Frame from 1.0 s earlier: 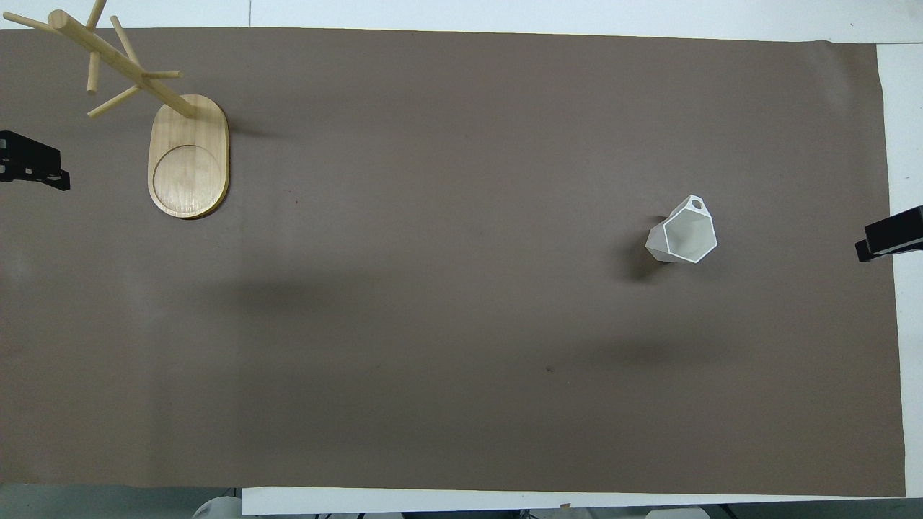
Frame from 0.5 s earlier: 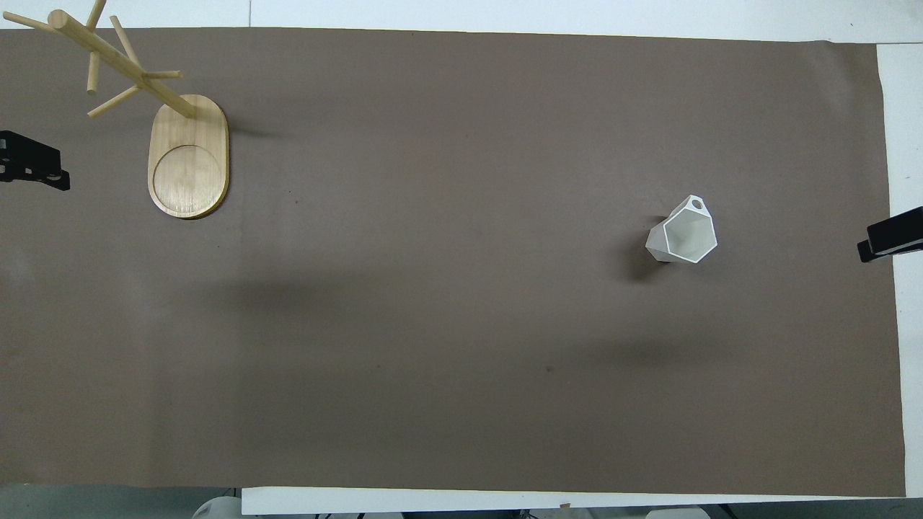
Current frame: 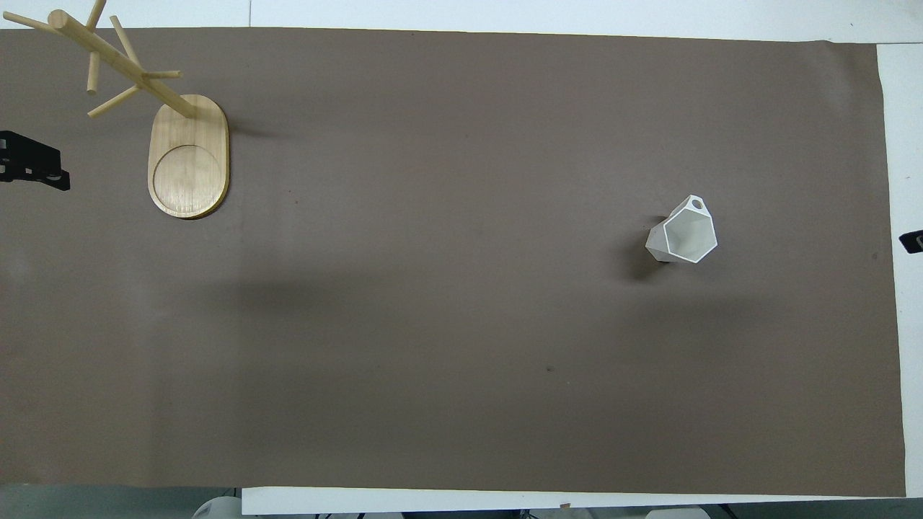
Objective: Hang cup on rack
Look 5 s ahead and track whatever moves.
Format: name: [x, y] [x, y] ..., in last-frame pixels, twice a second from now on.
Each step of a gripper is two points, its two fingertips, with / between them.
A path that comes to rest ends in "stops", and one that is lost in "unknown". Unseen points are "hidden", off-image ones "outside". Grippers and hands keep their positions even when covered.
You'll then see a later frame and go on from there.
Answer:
white faceted cup: [682, 232] [682, 232] [682, 232] [682, 232] [680, 230] [672, 225] [662, 221] [580, 196] [455, 225] [449, 228] [447, 229]
robot's left gripper: [59, 182]/outside [59, 182]/outside [59, 182]/outside [61, 182]/outside [62, 182]/outside [65, 183]/outside [67, 182]/outside [164, 172]/[86, 183] [332, 183]/[261, 203] [414, 212]/[354, 240] [440, 233]/[383, 262]
robot's right gripper: outside/[907, 241] [876, 192]/[864, 244] [737, 219]/[732, 269] [707, 214]/[699, 263] [687, 211]/[676, 259] [657, 209]/[646, 258] [651, 205]/[642, 247] [565, 184]/[557, 230] [455, 211]/[441, 260] [442, 217]/[428, 265] [445, 215]/[430, 262]

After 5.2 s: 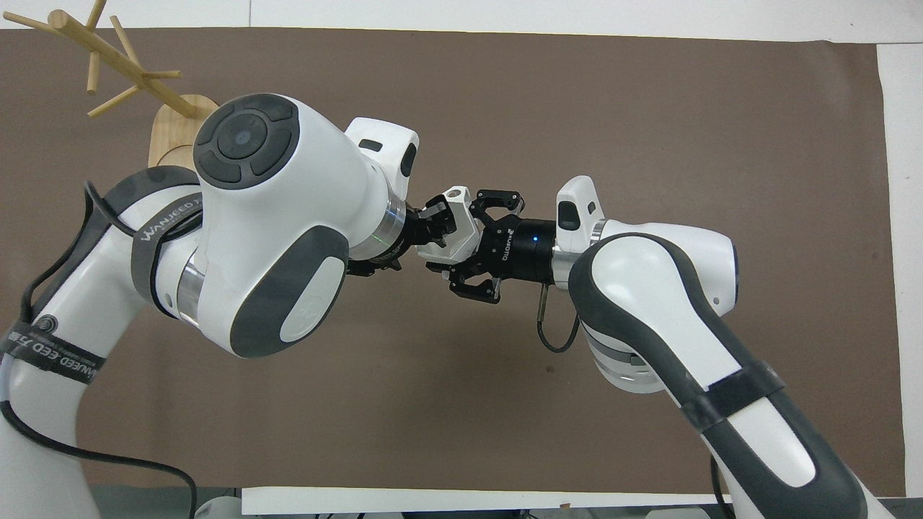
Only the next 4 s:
white faceted cup: [448, 229] [450, 229] [441, 220] [370, 174] [280, 127] [217, 102] [181, 97] stops
robot's left gripper: [438, 237]/[393, 261] [417, 235]/[415, 236] [419, 235]/[416, 236] [330, 181]/[327, 183] [216, 124]/[215, 126] [182, 118]/[181, 120] [142, 112]/[140, 116] [143, 101]/[116, 138] [75, 138]/[15, 174]
robot's right gripper: [445, 214]/[430, 262] [445, 214]/[431, 262] [456, 205]/[438, 263] [588, 182]/[580, 241] [802, 180]/[796, 241] [899, 192]/[853, 239] outside/[873, 249] outside/[861, 249] outside/[862, 251]

